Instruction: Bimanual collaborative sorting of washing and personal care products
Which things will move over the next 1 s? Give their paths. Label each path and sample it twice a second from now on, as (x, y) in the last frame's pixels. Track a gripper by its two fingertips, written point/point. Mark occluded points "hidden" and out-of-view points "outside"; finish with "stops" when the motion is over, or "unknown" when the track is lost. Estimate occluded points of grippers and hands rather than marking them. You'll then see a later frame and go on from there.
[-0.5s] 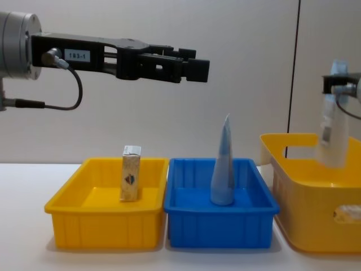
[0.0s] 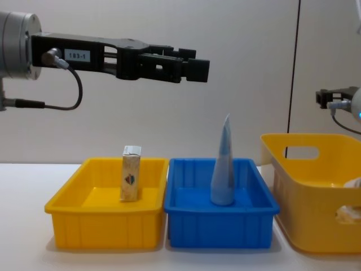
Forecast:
white and light blue tube: (354, 198) (344, 194) (345, 211)
right gripper: (317, 98)/(323, 96) (300, 76)/(305, 75) (302, 51)/(307, 50)

